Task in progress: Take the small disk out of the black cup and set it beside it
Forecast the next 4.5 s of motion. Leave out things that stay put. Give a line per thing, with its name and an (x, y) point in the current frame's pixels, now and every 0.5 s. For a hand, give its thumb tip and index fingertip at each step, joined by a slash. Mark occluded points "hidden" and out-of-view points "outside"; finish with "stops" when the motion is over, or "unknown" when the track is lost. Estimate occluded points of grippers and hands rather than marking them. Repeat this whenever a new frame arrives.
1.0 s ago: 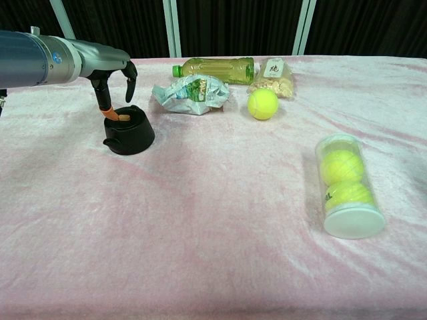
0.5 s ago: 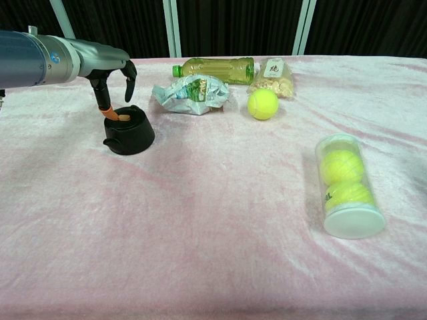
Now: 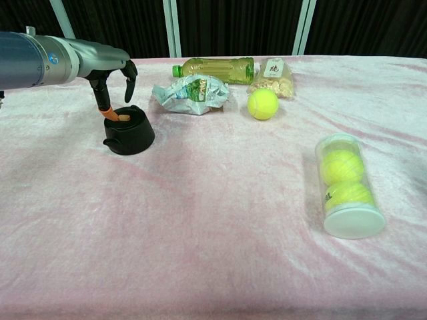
black round lid with wooden knob: (125, 119) (125, 119) (127, 117) (130, 112) (146, 95) (171, 129) (185, 156) (187, 162) stops
robot hand: (117, 120)/(127, 102) (117, 121)/(126, 105) (123, 121)/(129, 111) (127, 115)/(133, 107) (141, 94)/(147, 87) (166, 128)/(173, 121) (178, 162)/(194, 144) (200, 146)/(224, 110) (158, 91)/(182, 34) outside

